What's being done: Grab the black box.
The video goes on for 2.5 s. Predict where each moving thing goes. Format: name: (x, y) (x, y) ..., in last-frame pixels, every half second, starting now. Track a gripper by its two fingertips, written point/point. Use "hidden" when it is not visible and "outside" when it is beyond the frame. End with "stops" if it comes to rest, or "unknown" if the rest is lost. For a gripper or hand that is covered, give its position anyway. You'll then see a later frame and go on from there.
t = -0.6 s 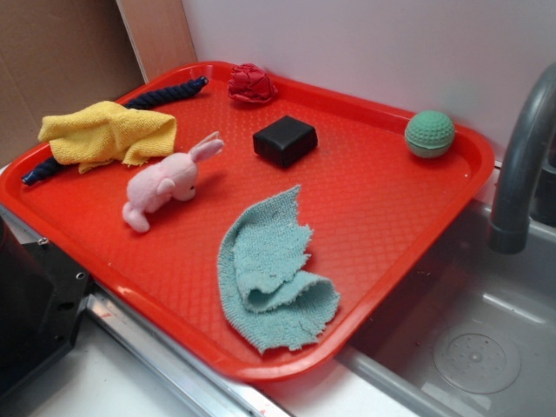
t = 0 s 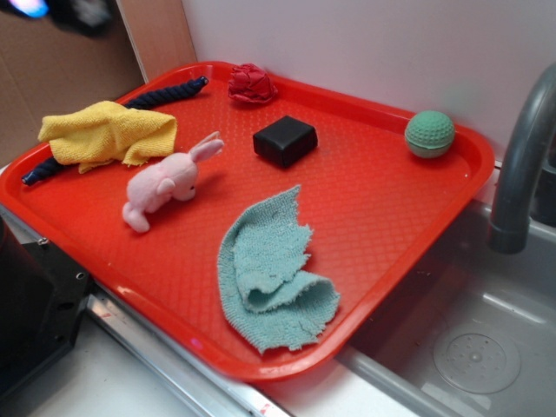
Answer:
black box: (285, 141) (285, 141) (285, 141) (287, 140) (278, 142) (247, 155)
robot's right gripper: (41, 15)/(91, 27) (163, 87)/(219, 98) (184, 98)/(240, 111) (265, 128)/(316, 145) (286, 129)/(334, 147) (219, 136)/(264, 148)

